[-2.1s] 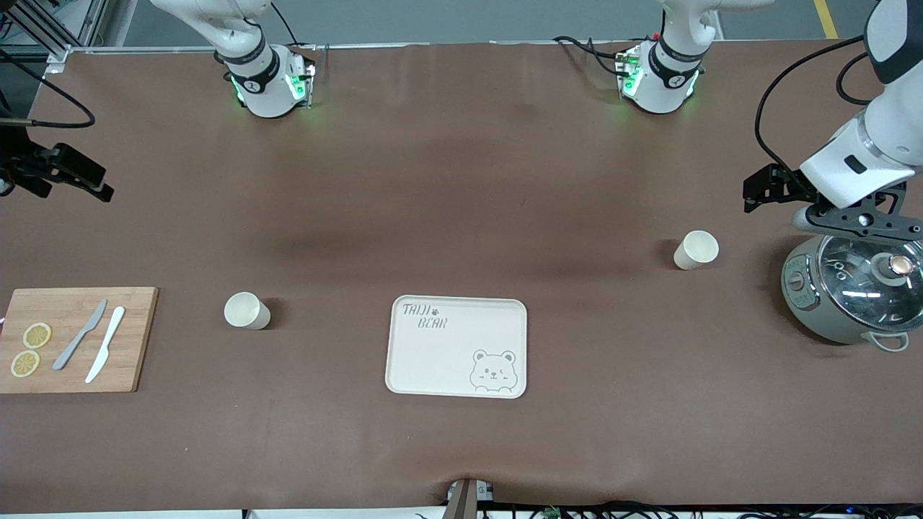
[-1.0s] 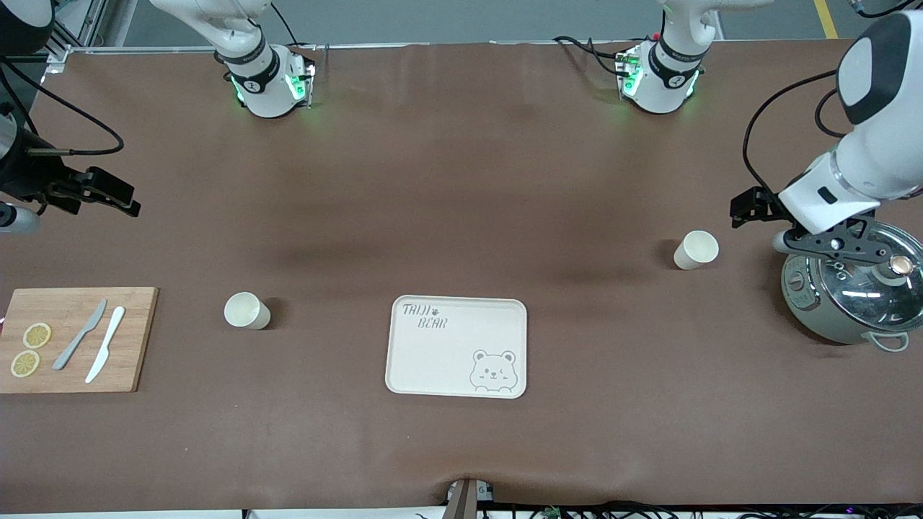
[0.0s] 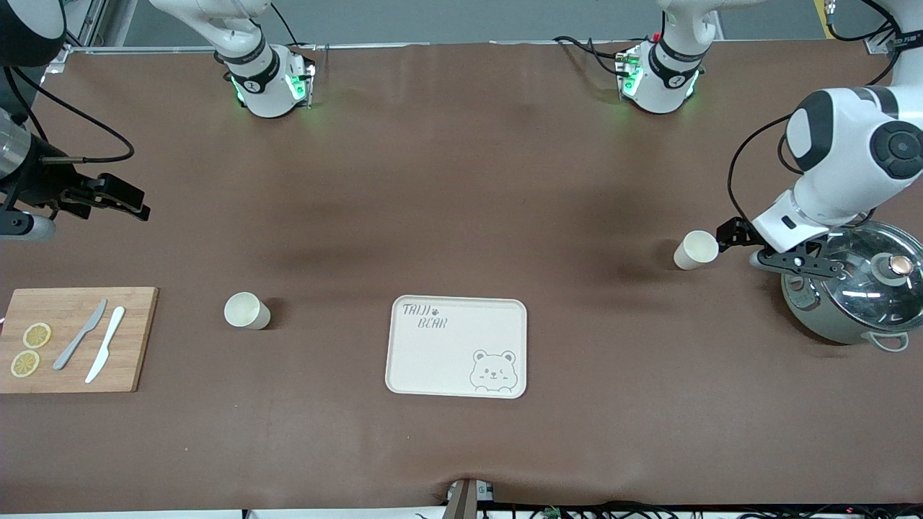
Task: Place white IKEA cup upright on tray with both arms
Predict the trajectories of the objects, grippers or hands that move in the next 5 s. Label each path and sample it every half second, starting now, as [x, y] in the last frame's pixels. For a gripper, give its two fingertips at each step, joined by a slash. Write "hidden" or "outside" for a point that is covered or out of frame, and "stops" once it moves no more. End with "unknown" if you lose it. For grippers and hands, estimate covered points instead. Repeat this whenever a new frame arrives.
robot's left gripper: [722, 249]/[769, 258] [714, 246]/[757, 255] [713, 243]/[755, 252] [705, 245]/[745, 253] [702, 250]/[741, 257] [699, 249]/[738, 256] [699, 248]/[737, 256] [698, 248]/[736, 255] [705, 251]/[723, 255] [712, 254]/[714, 254] [698, 262]/[700, 262]

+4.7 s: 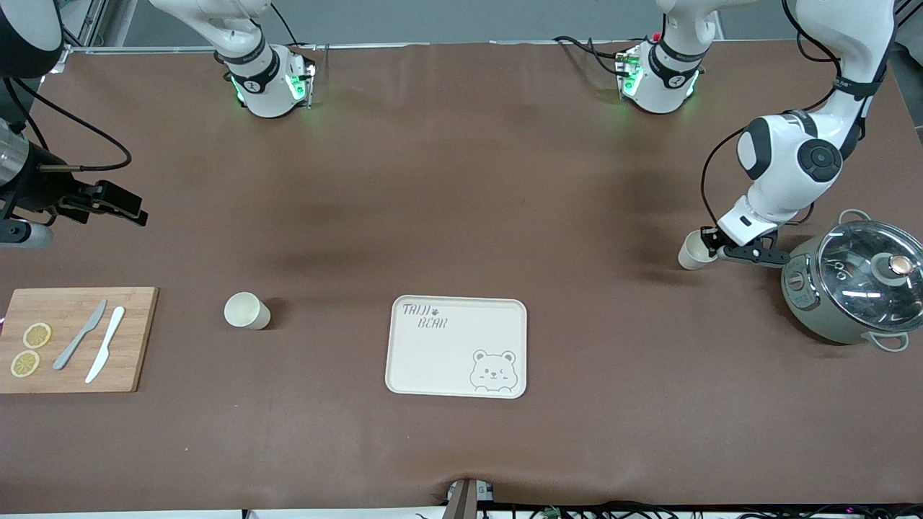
white cup: [698, 249] [678, 260] [636, 260] [588, 272] [547, 291] [517, 300] [496, 304] [488, 312] [486, 319] [485, 323] [486, 326]
robot's left gripper: [711, 255]/[713, 255] [693, 265]/[695, 265] [657, 264]/[659, 264] [604, 276]/[607, 276] [558, 297]/[560, 296] [531, 302]/[533, 302] [510, 307]/[512, 307] [499, 314]/[501, 314] [499, 321]/[501, 321] stops
robot's right gripper: [90, 218]/[144, 220] [89, 219]/[143, 220] [89, 220]/[143, 222] [78, 232]/[132, 235] [104, 281]/[154, 285] [133, 317]/[179, 320] [158, 324]/[201, 326] [167, 323]/[209, 325] [175, 322]/[216, 324] [182, 320]/[222, 322] [188, 318]/[227, 319]

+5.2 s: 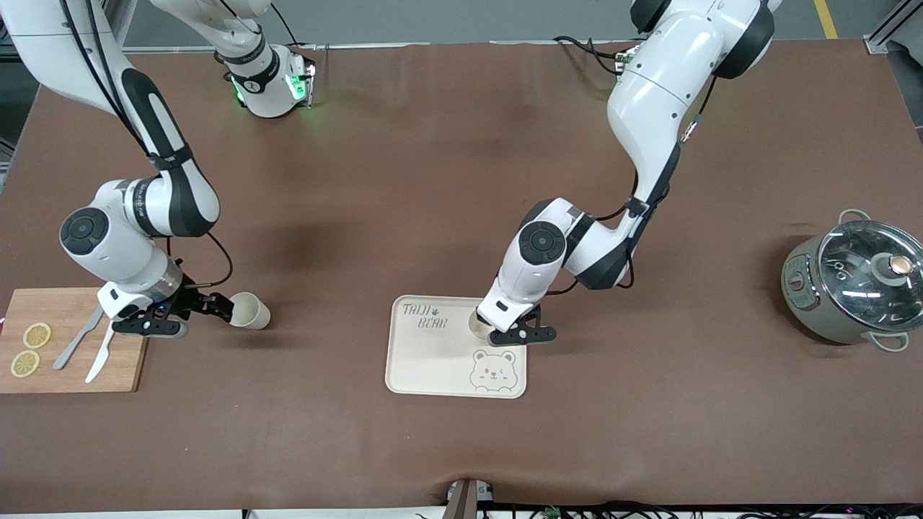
white cup: [247, 310] [247, 310] [247, 310] [247, 310] [242, 323] [243, 321] [249, 321] [248, 319] [241, 317] [290, 317] [342, 317]
robot's left gripper: [498, 327]/[501, 327] [488, 328]/[515, 326] [486, 330]/[514, 328] [493, 322]/[523, 320] [504, 304]/[549, 301] [564, 296]/[612, 299] [631, 301]/[683, 306] [693, 297]/[746, 302] [716, 267]/[770, 270] [745, 227]/[802, 227] [747, 191]/[806, 193]
robot's right gripper: [190, 317]/[229, 318] [195, 319]/[234, 320] [202, 321]/[240, 322] [205, 321]/[242, 323] [219, 324]/[233, 324] [224, 323]/[233, 324] [235, 323]/[243, 323] [240, 323]/[242, 323] [232, 320]/[233, 320] [248, 304]/[250, 305] [331, 292]/[332, 293]

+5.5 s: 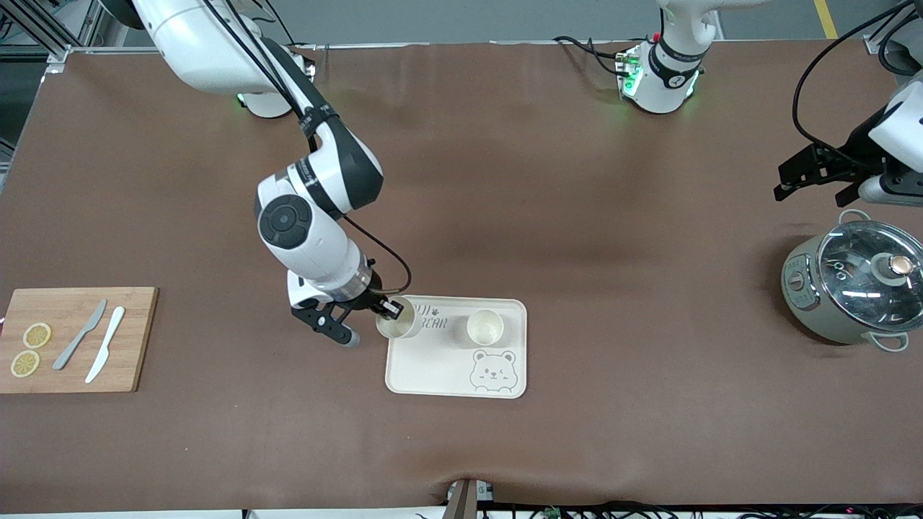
white cup: [397, 317] [404, 328] [404, 339] [409, 340] stops
robot's left gripper: [777, 197]/[834, 202] [787, 212]/[845, 218] [787, 215]/[844, 219] [789, 214]/[851, 218] [783, 214]/[845, 218] stops
robot's right gripper: [389, 312]/[391, 312] [397, 325]/[399, 325] [396, 335]/[397, 335] [401, 335]/[402, 336] [403, 334]/[405, 334] [403, 333]/[405, 334] [391, 327]/[415, 339] [384, 328]/[419, 344] [350, 301]/[391, 317] [178, 250]/[230, 255] [77, 226]/[131, 229]

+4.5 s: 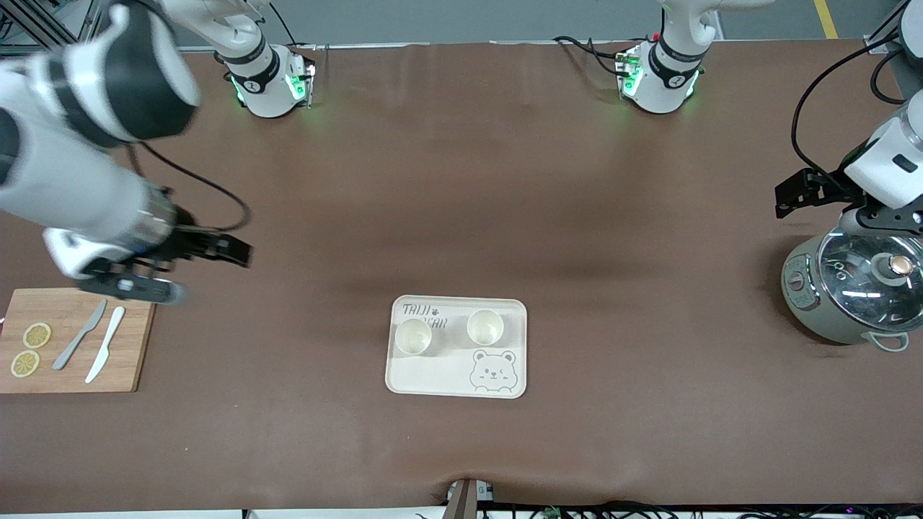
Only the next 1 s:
robot's right gripper: [193, 253]/[245, 259] [82, 228]/[136, 230] [73, 215]/[127, 219]

